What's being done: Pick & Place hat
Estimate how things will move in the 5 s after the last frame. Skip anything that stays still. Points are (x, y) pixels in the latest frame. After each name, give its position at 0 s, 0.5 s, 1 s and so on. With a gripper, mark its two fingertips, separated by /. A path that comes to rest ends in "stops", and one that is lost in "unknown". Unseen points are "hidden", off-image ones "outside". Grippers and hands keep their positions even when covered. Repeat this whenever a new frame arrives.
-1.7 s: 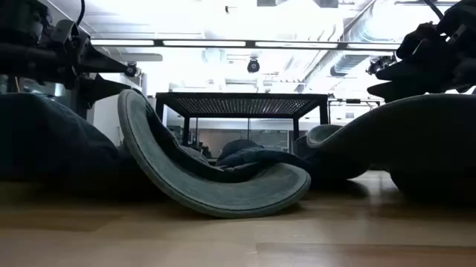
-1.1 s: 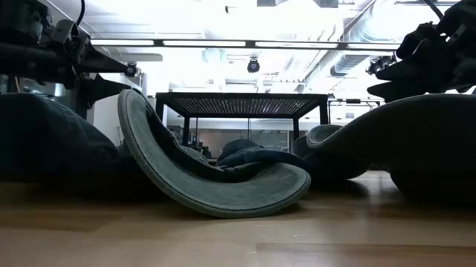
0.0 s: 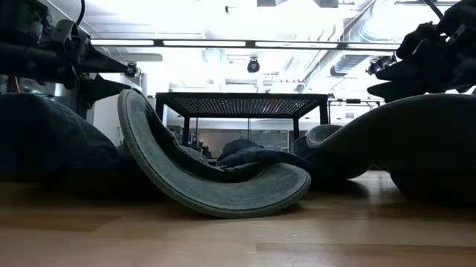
robot's right gripper: (375, 79)/(368, 92) (375, 79)/(368, 92) (375, 79)/(368, 92) (370, 87)/(362, 90) (373, 72)/(368, 82) (381, 73)/(385, 84) (384, 80)/(394, 90) (413, 74)/(422, 95) (380, 97)/(410, 111) (384, 127)/(420, 128) (387, 132)/(425, 130)

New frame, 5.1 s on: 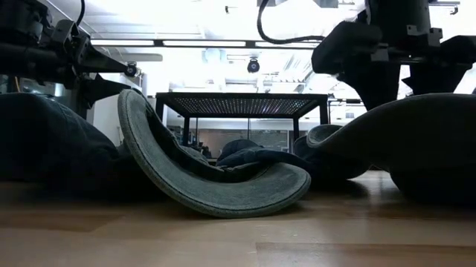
navy blue baseball cap: hidden hidden hidden (437, 100) (435, 88) (423, 67) (404, 44) (350, 16) (313, 15) (280, 32) (264, 55)
olive green baseball cap: (409, 147) (409, 147) (409, 148) (402, 155) (398, 157) (395, 159) (390, 162) stops
robot's right gripper: (389, 135)/(428, 132) (404, 140)/(434, 135) (419, 138)/(423, 137) (431, 79)/(432, 79) (432, 24)/(432, 24) outside outside outside outside outside (268, 27)/(268, 27)

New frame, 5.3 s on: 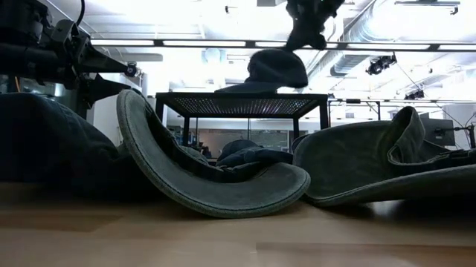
navy blue baseball cap: (269, 74) (278, 79) (274, 82) stops
robot's right gripper: (284, 53)/(284, 53) (295, 63)/(295, 63) (282, 69)/(282, 69) (284, 69)/(286, 70) (280, 51)/(292, 61) (266, 20)/(276, 35) (252, 21)/(267, 33) (218, 43)/(237, 42) (215, 70)/(232, 60) (220, 88)/(236, 79) (224, 97)/(238, 89)

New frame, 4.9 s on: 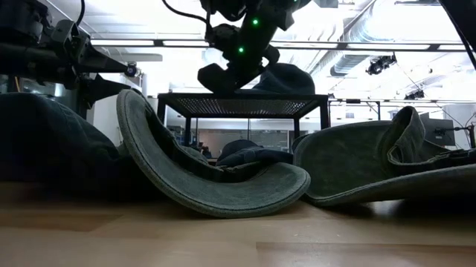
navy blue baseball cap: (275, 82) (275, 84) (263, 82) (248, 73) (255, 56) (247, 47) (254, 60) (265, 72) (261, 79) (257, 78) (244, 66)
faded grey-green baseball cap: (205, 165) (205, 165) (196, 166) stops
black metal mesh rack: (243, 123) (243, 123) (235, 120) stops
robot's right gripper: (223, 97)/(238, 88) (228, 94)/(232, 92) (218, 83)/(218, 83) (227, 50)/(227, 50) (241, 18)/(241, 18) outside (252, 30)/(252, 30) (268, 57)/(268, 57) (266, 61)/(266, 61) (280, 81)/(280, 81) (293, 86)/(293, 86)

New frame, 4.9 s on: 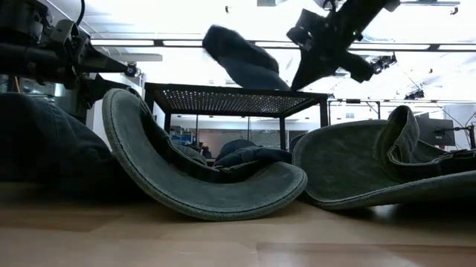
navy blue baseball cap: (245, 62) (237, 83) (237, 83) (237, 83) (237, 83) (248, 81) (265, 77) stops
robot's right gripper: (292, 89)/(292, 89) (295, 80)/(295, 80) (297, 78)/(293, 74) (287, 85)/(279, 74) (282, 92)/(276, 81) (280, 84)/(280, 83) (296, 68)/(296, 68) (303, 70)/(303, 70) (298, 73)/(299, 73) (297, 70)/(298, 70) (295, 71)/(295, 71)

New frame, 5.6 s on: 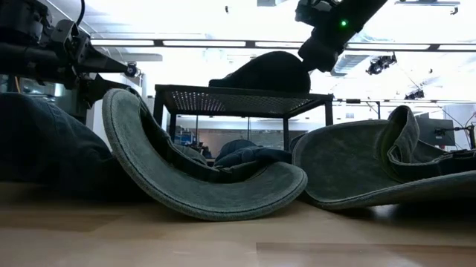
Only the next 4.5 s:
navy blue baseball cap: (266, 76) (264, 83) (260, 86) stops
robot's right gripper: (300, 75)/(300, 75) (298, 82)/(300, 79) (297, 89)/(300, 86) (294, 86)/(299, 85) (295, 76)/(300, 76) (315, 62)/(319, 67) (390, 67)/(376, 81) (435, 100)/(403, 111) (421, 121)/(392, 128) (412, 122)/(403, 125)

